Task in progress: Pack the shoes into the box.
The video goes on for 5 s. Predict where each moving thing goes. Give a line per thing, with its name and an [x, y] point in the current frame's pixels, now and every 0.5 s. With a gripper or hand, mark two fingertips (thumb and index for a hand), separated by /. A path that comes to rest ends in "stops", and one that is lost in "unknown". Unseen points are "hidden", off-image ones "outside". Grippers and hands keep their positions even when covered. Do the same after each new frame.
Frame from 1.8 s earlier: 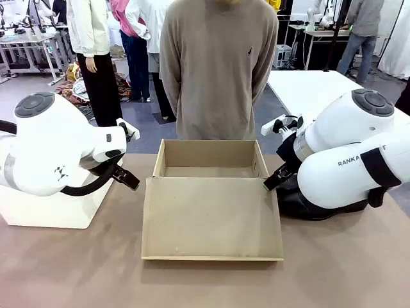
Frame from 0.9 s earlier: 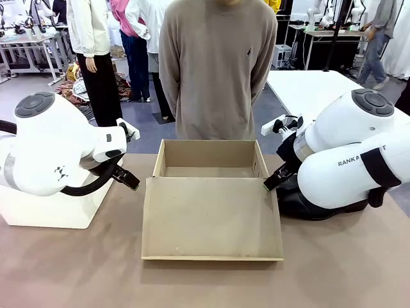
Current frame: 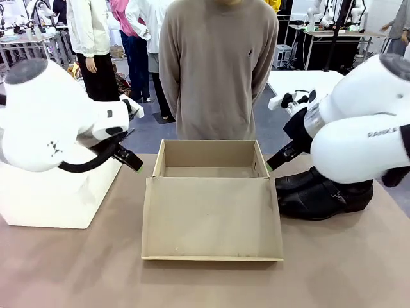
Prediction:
white tissue paper: [56, 161] [56, 161] [56, 161] [56, 161] [56, 161] [56, 161] [56, 161] [59, 131] [62, 92] [109, 61] [188, 93]
hand on the left: outside outside outside outside outside [172, 141]/[166, 148] [91, 137]/[68, 139] [78, 89]/[55, 86] [82, 29]/[64, 23] outside [154, 76]/[148, 87]
hand on the right: outside outside outside outside outside outside [255, 145]/[258, 153] [226, 124]/[222, 136] [189, 98]/[176, 115] [175, 77]/[166, 91] [245, 97]/[242, 108]
robot's left gripper: [139, 170]/[118, 156] [137, 146]/[116, 130] [137, 133]/[119, 114] [133, 122]/[119, 105] [133, 115]/[120, 100] stops
robot's right gripper: [291, 155]/[268, 168] [300, 142]/[278, 155] [300, 132]/[283, 148] [296, 125]/[286, 142] [294, 116]/[286, 132] [293, 117]/[285, 134] [294, 118]/[285, 134] [294, 118]/[285, 134] [296, 118]/[287, 135] [324, 106]/[324, 126] [338, 100]/[347, 120]

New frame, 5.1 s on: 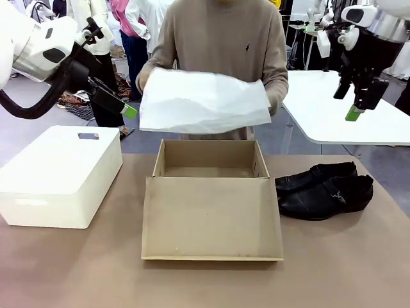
white tissue paper: [204, 102] [210, 144] [217, 187] [219, 167] [208, 162] [213, 179] [215, 194] [215, 197] stops
hand on the left: [154, 76]/[148, 87] [153, 110]/[159, 111] [152, 145]/[170, 136] [160, 132]/[174, 132] [166, 135]/[165, 146] [193, 159]/[186, 176] [201, 172]/[190, 188] [195, 191]/[178, 201] [198, 196]/[178, 208] [203, 197]/[182, 214] [207, 195]/[188, 215]
hand on the right: [263, 103]/[261, 113] [257, 124]/[270, 133] [250, 145]/[280, 153] [235, 111]/[244, 121] [237, 107]/[233, 118] [232, 105]/[228, 113] [209, 126]/[212, 134] [197, 166]/[202, 175] [199, 170]/[203, 182] [203, 163]/[207, 178] [203, 153]/[207, 170]
robot's right gripper: [338, 101]/[348, 120] [340, 102]/[350, 121] [338, 103]/[348, 121] [339, 107]/[346, 125] [341, 121]/[349, 139] [339, 129]/[347, 146] [339, 129]/[347, 146] [336, 136]/[344, 152] [334, 147]/[341, 163] [331, 151]/[338, 166] [330, 153]/[336, 168]

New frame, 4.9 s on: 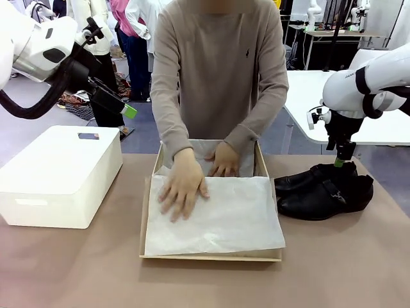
black leather shoe: [316, 179] [316, 179] [316, 179] [316, 179] [316, 179] [316, 177] [321, 166] [327, 149] [326, 135] [323, 135] [310, 132]
hand on the left: [208, 198]/[186, 218] [202, 183]/[195, 201] [206, 141]/[189, 175] [197, 146]/[186, 161] [192, 124]/[187, 132] [191, 124]/[186, 130] outside outside outside outside outside
hand on the right: [206, 158]/[209, 176] [190, 129]/[195, 147] [231, 144]/[231, 155] [228, 146]/[232, 155] [241, 133]/[249, 141] [260, 142]/[266, 149] outside outside outside outside outside
robot's right gripper: [330, 152]/[336, 167] [328, 157]/[334, 171] [326, 162]/[333, 177] [327, 168]/[332, 179] [329, 174]/[331, 177] [330, 175]/[330, 176] [335, 166]/[335, 167] [346, 145]/[347, 146] [343, 131]/[344, 131] [342, 131]/[342, 132] [335, 131]/[335, 132]

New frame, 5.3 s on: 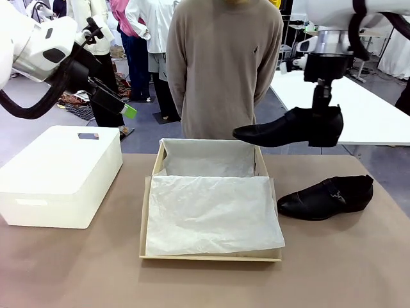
black leather shoe: [293, 129] [252, 129] [232, 139] [229, 142] [226, 146] [221, 151] [216, 156] [211, 162] [212, 166] [213, 175] [213, 175]
robot's right gripper: [314, 127]/[314, 127] [274, 128]/[274, 128] [254, 138]/[254, 138] [254, 139]/[254, 140] [248, 145]/[248, 145] [240, 151]/[240, 151] [237, 153]/[237, 154] [232, 158]/[232, 159] [233, 161]/[233, 162] [234, 163]/[233, 166] [234, 153]/[231, 161]

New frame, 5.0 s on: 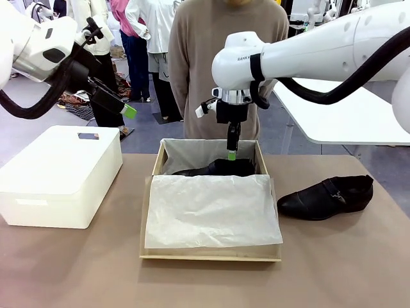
white tissue paper: [212, 196] [212, 196] [212, 196] [212, 196] [212, 196] [212, 196] [212, 196] [212, 196] [212, 196] [212, 192] [212, 187]
black leather shoe: [213, 175] [213, 175] [213, 175] [213, 175] [213, 174] [214, 170] [214, 167] [211, 164] stops
hand on the left: outside outside outside outside outside outside outside [179, 137]/[168, 144] [175, 140]/[164, 149] [174, 134]/[165, 143] [173, 124]/[167, 133]
hand on the right: outside outside outside outside [241, 133]/[245, 142] [230, 157]/[236, 164] [222, 167]/[229, 175] [215, 156]/[222, 169] [216, 155]/[221, 167] [229, 144]/[230, 157] [245, 131]/[240, 144]
robot's right gripper: [234, 153]/[231, 161] [237, 142]/[234, 151] [237, 142]/[234, 152] [251, 123]/[251, 134] [290, 122]/[294, 137] [307, 133]/[311, 149] [307, 134]/[310, 149] [307, 134]/[310, 149] [322, 129]/[326, 145] [349, 134]/[357, 151] [354, 140]/[363, 158]

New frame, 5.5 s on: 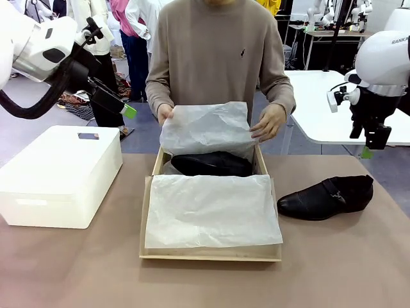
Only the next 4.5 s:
white tissue paper: [211, 182] [212, 191] [212, 196] stops
hand on the left: [172, 115]/[168, 124] [168, 133]/[173, 136] [183, 142]/[183, 151] [207, 153]/[197, 174] [201, 152]/[192, 169] [199, 120]/[193, 141] [192, 110]/[194, 120] outside outside outside
hand on the right: [260, 117]/[250, 130] [253, 127]/[256, 135] [241, 145]/[249, 152] [220, 160]/[226, 175] [222, 161]/[233, 173] [227, 136]/[239, 152] [251, 127]/[254, 136] outside outside outside
robot's right gripper: [354, 140]/[363, 158] [353, 148]/[362, 166] [350, 165]/[358, 183] [347, 169]/[355, 187] [346, 171]/[354, 188] [343, 173]/[351, 190] [341, 179]/[349, 195] [340, 182]/[348, 198] [342, 191]/[346, 199] [343, 196]/[344, 196]

